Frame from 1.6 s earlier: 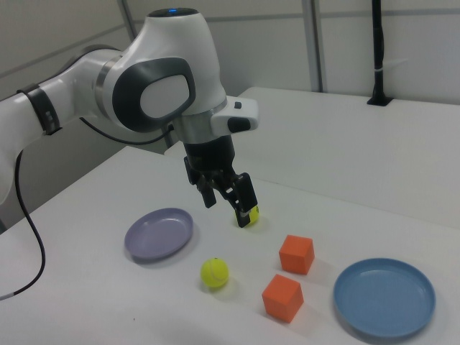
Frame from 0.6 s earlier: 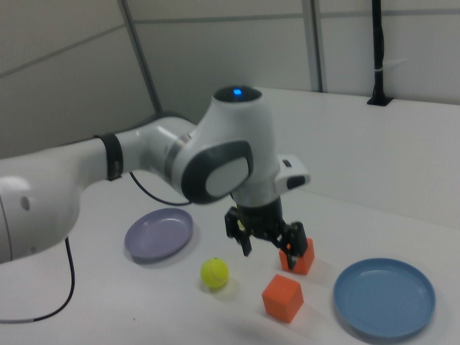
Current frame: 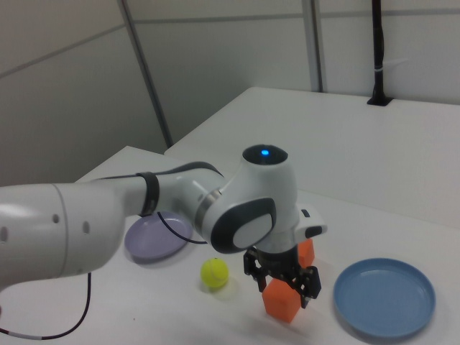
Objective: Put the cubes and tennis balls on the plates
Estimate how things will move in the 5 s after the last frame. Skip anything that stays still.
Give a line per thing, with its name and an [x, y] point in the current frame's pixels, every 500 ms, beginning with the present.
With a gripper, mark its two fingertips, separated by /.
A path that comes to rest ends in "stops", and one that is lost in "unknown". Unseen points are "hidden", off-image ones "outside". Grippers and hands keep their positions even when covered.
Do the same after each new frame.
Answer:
orange cube: [282, 298] [282, 298] [282, 298] [291, 294] [311, 286] [331, 278] [353, 283] [373, 290] [378, 288] stops
gripper: [303, 303]/[263, 289] [294, 297]/[257, 283] [297, 299]/[260, 286] [295, 303]/[271, 293] [302, 275]/[277, 267] [342, 275]/[316, 263] [378, 282]/[352, 269] [392, 295]/[362, 279] [376, 245]/[334, 229] [315, 222]/[278, 215] [311, 239]/[274, 232]

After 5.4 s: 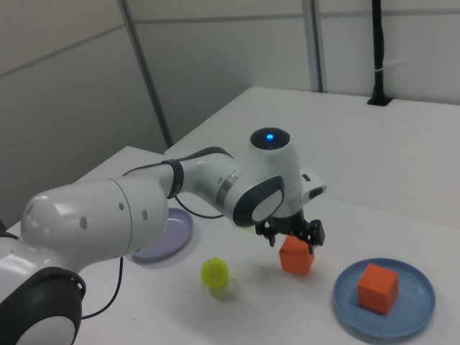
orange cube: [297, 254] [297, 254] [295, 245] [310, 246] [340, 258] [370, 270] [377, 271] stops
gripper: [310, 249]/[274, 242] [311, 260]/[275, 254] [305, 260]/[281, 256] [317, 231]/[291, 227] [375, 258]/[346, 250] [395, 293]/[364, 281] [394, 304]/[364, 292] [396, 291]/[366, 280] [395, 285]/[366, 275] [399, 279]/[360, 266] [314, 233]/[271, 221]

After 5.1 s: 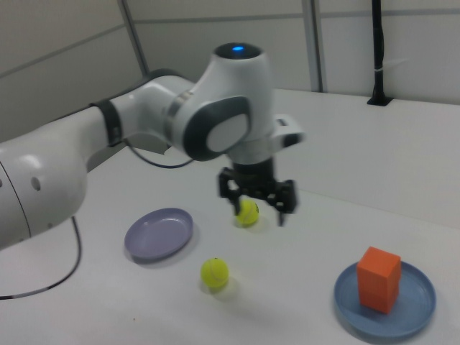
yellow tennis ball: [215, 273] [215, 273] [215, 273] [215, 273] [215, 273] [191, 249] [167, 224] [154, 219] [156, 232] [157, 237] [158, 241]
gripper: [289, 224]/[248, 214] [239, 242]/[204, 236] [228, 262]/[193, 256] [229, 272]/[195, 265] [231, 280]/[199, 273] [226, 279]/[202, 275] [181, 215]/[158, 214] [166, 229]/[144, 231] [169, 238]/[147, 241] [176, 220]/[147, 223] [232, 193]/[204, 190]

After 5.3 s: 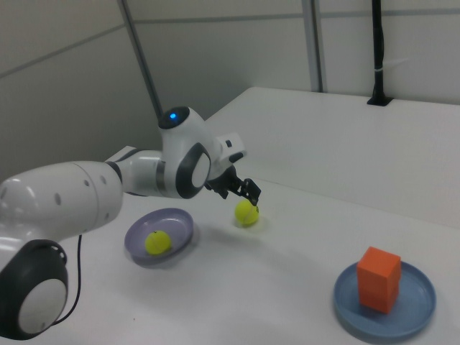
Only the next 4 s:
yellow tennis ball: [247, 213] [247, 213] [246, 210] [245, 206] [237, 205] [204, 213] [178, 219] [179, 224] [179, 227]
gripper: [253, 201]/[226, 196] [261, 201]/[234, 195] [261, 208]/[234, 201] [257, 219]/[233, 212] [252, 201]/[232, 196] [201, 202]/[182, 200] [189, 223]/[169, 223] [188, 215]/[161, 214] [211, 205]/[185, 196]

